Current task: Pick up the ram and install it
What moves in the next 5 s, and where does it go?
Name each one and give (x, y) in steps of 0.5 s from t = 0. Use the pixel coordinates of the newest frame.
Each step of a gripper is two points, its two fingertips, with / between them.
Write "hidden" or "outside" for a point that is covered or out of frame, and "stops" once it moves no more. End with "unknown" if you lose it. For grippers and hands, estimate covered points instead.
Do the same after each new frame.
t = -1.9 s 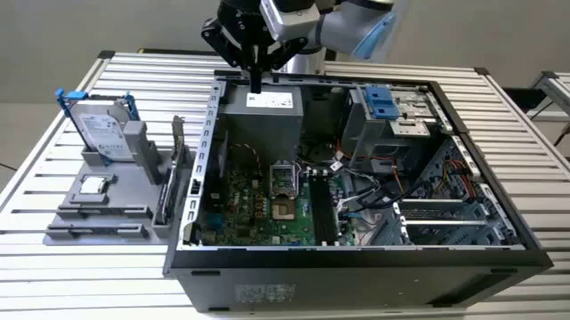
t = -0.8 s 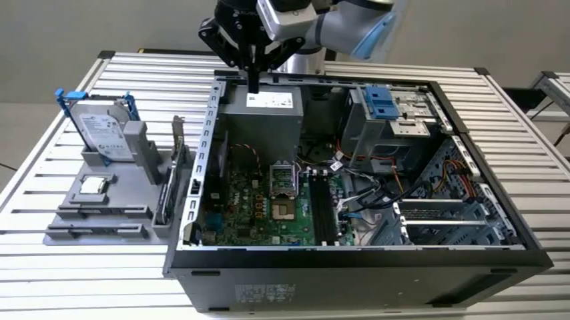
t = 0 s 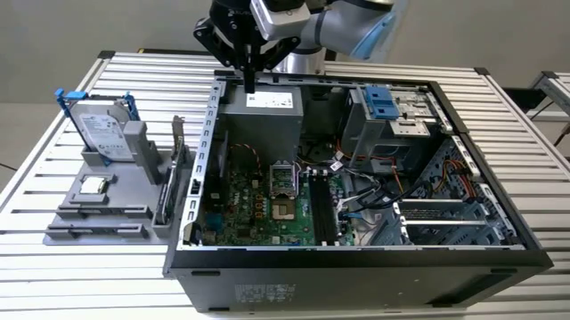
gripper: (250, 89)/(250, 89) (248, 89)/(248, 89) (247, 89)/(247, 89) (246, 89)/(246, 89) (245, 89)/(245, 89) (244, 89)/(244, 89) (242, 89)/(242, 89) (241, 89)/(241, 89) stops

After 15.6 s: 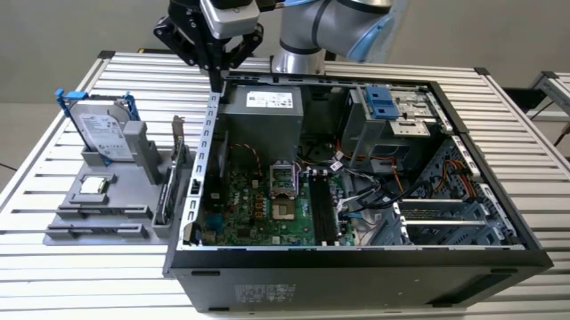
gripper: (219, 89)/(219, 89) (218, 89)/(218, 89) (218, 89)/(218, 89) (217, 88)/(217, 88) (216, 88)/(216, 88) (215, 88)/(215, 88) (214, 88)/(214, 88) (213, 88)/(213, 88) (211, 88)/(211, 88) (207, 88)/(207, 88) (204, 88)/(204, 88)

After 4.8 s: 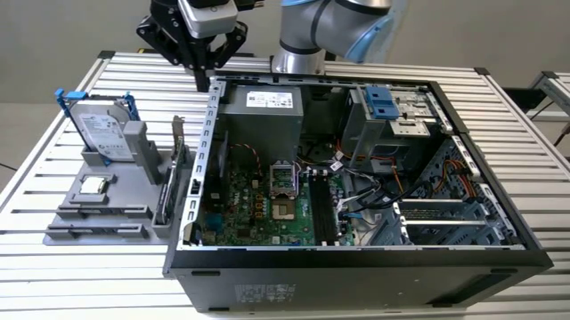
gripper: (205, 88)/(205, 88) (202, 88)/(202, 88) (199, 88)/(199, 88) (196, 88)/(196, 88) (194, 88)/(194, 88) (191, 88)/(191, 88) (189, 88)/(189, 88) (186, 88)/(186, 88) (184, 88)/(184, 88) (181, 88)/(181, 88) (179, 88)/(179, 88)

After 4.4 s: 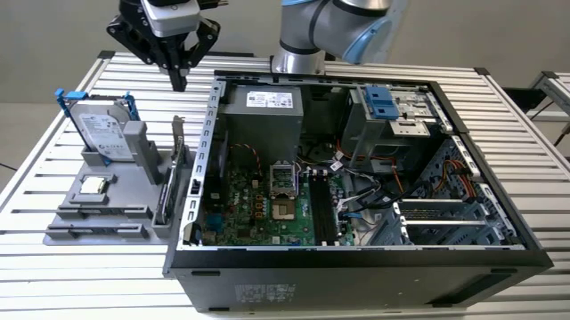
gripper: (182, 88)/(182, 88) (179, 88)/(179, 88) (177, 88)/(177, 88) (175, 87)/(175, 87) (173, 87)/(173, 87) (171, 87)/(171, 87) (168, 87)/(168, 87) (166, 87)/(166, 87) (164, 87)/(164, 87) (161, 87)/(161, 87) (159, 87)/(159, 87)

